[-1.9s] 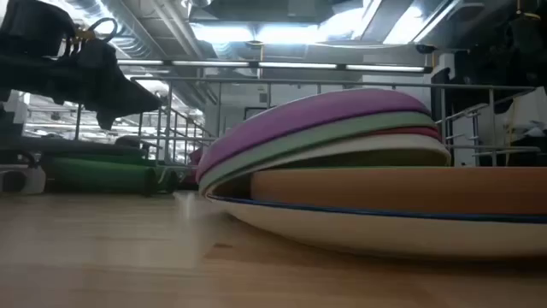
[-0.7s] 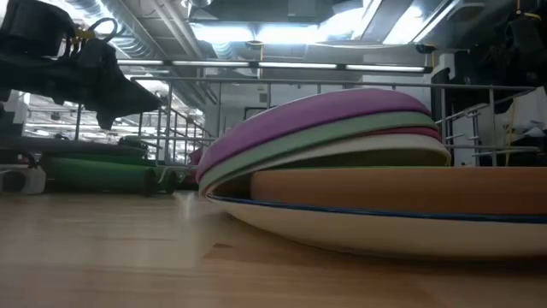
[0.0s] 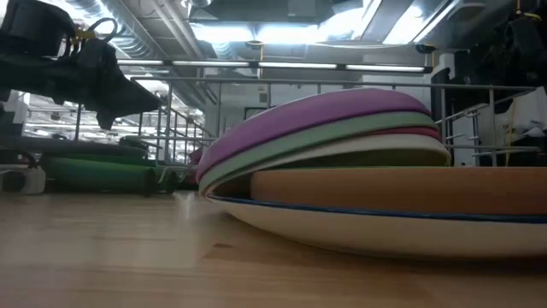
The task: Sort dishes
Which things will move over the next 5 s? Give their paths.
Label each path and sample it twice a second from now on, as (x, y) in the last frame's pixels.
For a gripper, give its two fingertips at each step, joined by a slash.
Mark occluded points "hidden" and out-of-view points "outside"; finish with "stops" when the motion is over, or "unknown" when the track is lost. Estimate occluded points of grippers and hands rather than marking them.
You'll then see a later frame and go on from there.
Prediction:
robot's left gripper: (158, 109)/(159, 104) (159, 107)/(159, 102) (161, 94)/(161, 85) (132, 58)/(133, 53) (128, 96)/(128, 95) (112, 116)/(115, 111) (106, 132)/(109, 129) (101, 142)/(106, 142) (96, 152)/(102, 155) stops

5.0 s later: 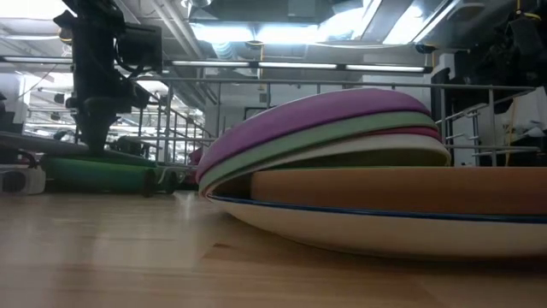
grey plate: (65, 148) (84, 135) (105, 113) (133, 82) (168, 39) (232, 29) (296, 18) (324, 32) (328, 64) (331, 95) (332, 101)
robot's left gripper: (98, 155)/(98, 156) (120, 123)/(120, 123) (143, 87)/(143, 87) (159, 46)/(159, 46) outside outside outside outside (347, 2)/(347, 2) (339, 42)/(339, 42) (339, 47)/(339, 47)

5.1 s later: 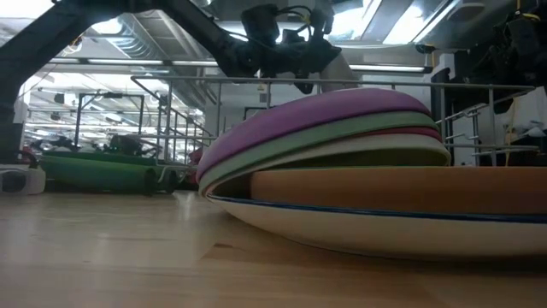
grey plate: (332, 101) (332, 102) (332, 112) (330, 123) (329, 132) (333, 123) (335, 125) (338, 129) (338, 131) (338, 128) (340, 120)
robot's left gripper: (340, 49)/(340, 49) (340, 52)/(340, 52) (338, 57)/(338, 57) (339, 66)/(339, 66) (337, 76)/(337, 76) (346, 63)/(346, 63) (354, 54)/(354, 54) (356, 77)/(356, 77) (348, 88)/(350, 86) (347, 77)/(353, 68) (351, 63)/(357, 54)

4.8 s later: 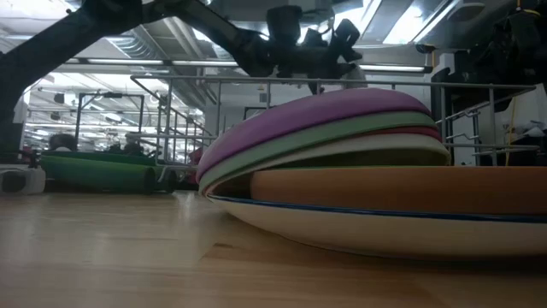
grey plate: (343, 117) (337, 124) (330, 132) stops
robot's left gripper: (354, 63)/(360, 54) (341, 74)/(348, 67) (327, 80)/(334, 73) (324, 87)/(336, 74) (320, 84)/(332, 72) (305, 43)/(318, 34) (240, 30)/(248, 16) (169, 58)/(174, 50) (112, 85)/(114, 84) (99, 126)/(100, 128) (104, 145)/(102, 152)

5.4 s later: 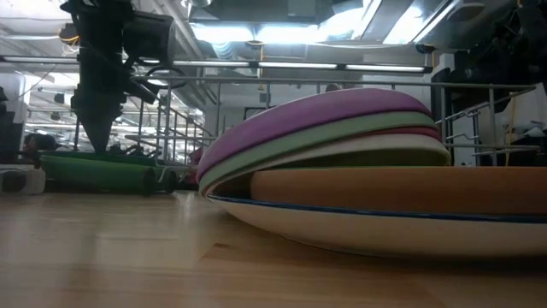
dark green plate: (99, 161) (100, 161) (101, 162) (102, 162) (103, 162) (104, 162) (105, 162) (105, 162) (107, 161) (111, 156) (115, 152)
robot's left gripper: (105, 146)/(102, 152) (112, 147)/(111, 153) (115, 150)/(115, 155) (115, 154)/(114, 158) (115, 155)/(114, 157) (118, 156)/(118, 156) (118, 156)/(118, 156) (118, 155)/(117, 157) (118, 159)/(116, 163) (117, 161)/(117, 161) (121, 145)/(121, 145)

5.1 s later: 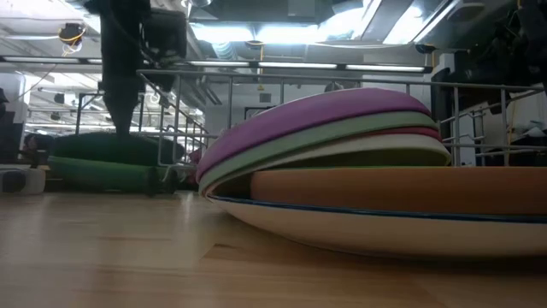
dark green plate: (116, 151) (146, 101) (175, 52) (232, 35) (287, 62) (302, 85) (305, 88) (308, 89) (306, 101) (301, 117) (297, 130)
robot's left gripper: (125, 138)/(125, 138) (139, 94)/(139, 94) (180, 16)/(180, 16) outside (297, 16)/(297, 16) (302, 45)/(302, 45) (303, 37)/(303, 37) (314, 40)/(314, 40) (314, 53)/(314, 53) (315, 72)/(315, 72) (316, 88)/(316, 88)

